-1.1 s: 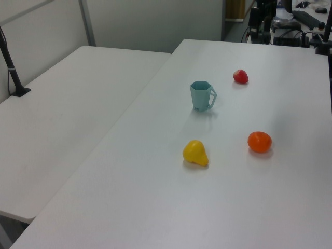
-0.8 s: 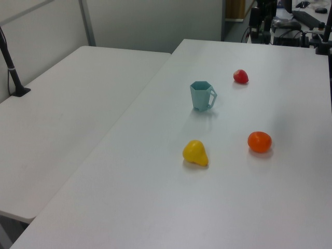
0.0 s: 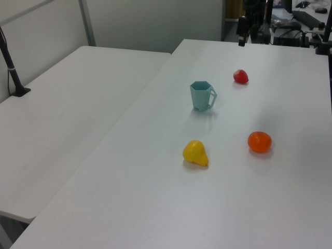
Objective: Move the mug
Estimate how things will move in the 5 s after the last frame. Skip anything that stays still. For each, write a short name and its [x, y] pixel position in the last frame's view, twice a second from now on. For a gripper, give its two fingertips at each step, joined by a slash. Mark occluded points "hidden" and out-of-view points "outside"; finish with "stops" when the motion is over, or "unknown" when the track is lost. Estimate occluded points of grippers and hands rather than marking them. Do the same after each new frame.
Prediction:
teal hexagonal mug: [202, 96] [202, 96] [202, 96] [202, 96] [202, 96] [202, 96] [201, 96] [200, 97] [197, 96] [196, 95] [199, 87]
gripper: [253, 41]/[242, 48] [242, 58]/[232, 66] [226, 80]/[215, 88] [219, 88]/[209, 96] [217, 91]/[207, 99] [216, 96]/[207, 103] [213, 98]/[204, 104] [211, 103]/[205, 108] [210, 106]/[206, 109] [210, 106]/[207, 109] [209, 99]/[206, 101]

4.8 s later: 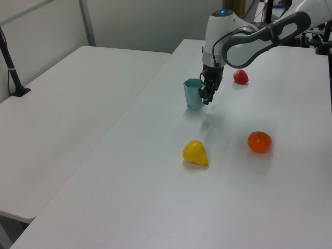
teal hexagonal mug: [196, 94] [204, 77] [215, 62] [233, 58] [245, 69] [249, 82] [249, 89] stops
gripper: [209, 104]/[206, 107] [214, 89]/[211, 91] [230, 73]/[227, 75] [250, 65]/[247, 67] [261, 73]/[258, 75] [265, 89]/[262, 92] [264, 97]/[262, 99] [268, 94]/[262, 101] [266, 62]/[253, 70] [264, 34]/[251, 40] [265, 33]/[252, 39]

